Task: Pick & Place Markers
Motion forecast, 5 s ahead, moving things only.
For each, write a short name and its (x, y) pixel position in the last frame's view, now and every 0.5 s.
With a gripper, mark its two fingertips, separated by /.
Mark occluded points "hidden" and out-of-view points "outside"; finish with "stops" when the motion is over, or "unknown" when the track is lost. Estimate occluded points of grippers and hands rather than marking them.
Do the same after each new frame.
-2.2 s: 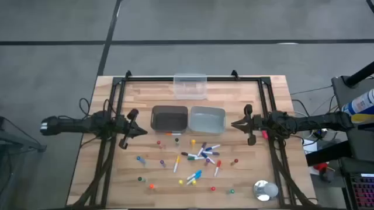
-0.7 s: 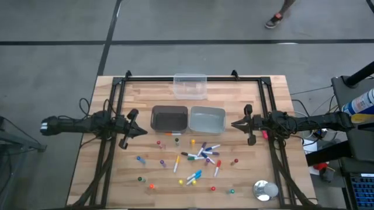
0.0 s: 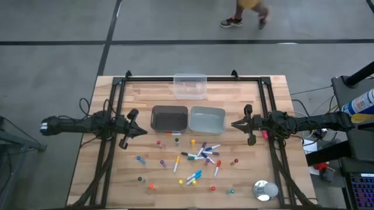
robot's right gripper: (231, 126)/(231, 124) (231, 126)/(231, 124) (231, 126)/(231, 124) (232, 124)/(232, 123) (233, 123)/(233, 122) (233, 124)/(233, 123) (233, 124)/(233, 123) (233, 129)/(232, 126) (234, 135)/(232, 129) (232, 151)/(231, 145) (235, 166)/(236, 160)

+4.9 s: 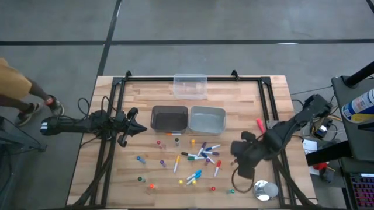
robot's right gripper: (236, 163)/(237, 157) (237, 165)/(237, 159) (237, 163)/(238, 157) (237, 163)/(238, 157) (236, 164)/(237, 157) (236, 164)/(236, 159) (236, 163)/(236, 160) (233, 160)/(234, 157) (227, 146)/(227, 144) (220, 123)/(220, 120) (219, 110)/(220, 108)

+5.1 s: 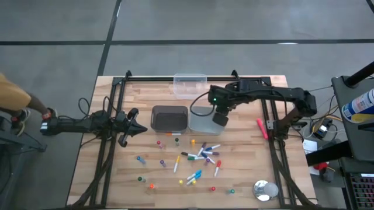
robot's right gripper: (218, 111)/(219, 108) (215, 112)/(215, 109) (216, 114)/(216, 112) (218, 114)/(219, 112) (217, 115)/(217, 113) (217, 114)/(218, 112) (217, 115)/(218, 112) (217, 115)/(218, 111) (218, 115)/(219, 111) (220, 118)/(222, 113) (222, 121)/(223, 117)

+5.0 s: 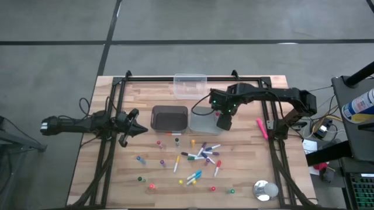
robot's right gripper: (222, 121)/(223, 117) (218, 131)/(219, 127) (218, 144)/(218, 139) (223, 158)/(223, 153) (223, 159)/(223, 155) (212, 152)/(212, 148) (204, 146)/(204, 139) (200, 143)/(200, 137) (205, 143)/(205, 137) (200, 144)/(199, 137) (196, 139)/(195, 133)

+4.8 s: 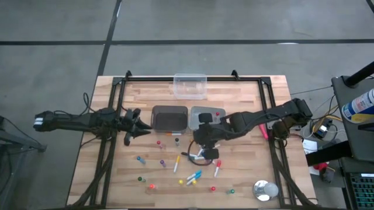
robot's right gripper: (196, 142)/(195, 135) (192, 138)/(192, 131) (183, 141)/(181, 135) (179, 141)/(176, 133) (178, 142)/(176, 134) (177, 144)/(175, 136) (178, 145)/(175, 137) (177, 145)/(175, 137) (177, 143)/(175, 139) (177, 142)/(176, 140) (179, 139)/(178, 136)

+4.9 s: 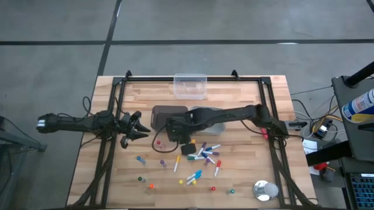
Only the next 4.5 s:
robot's right gripper: (178, 140)/(177, 137) (188, 125)/(188, 122) (200, 104)/(201, 102) (202, 106)/(202, 103) (198, 110)/(198, 107) stops

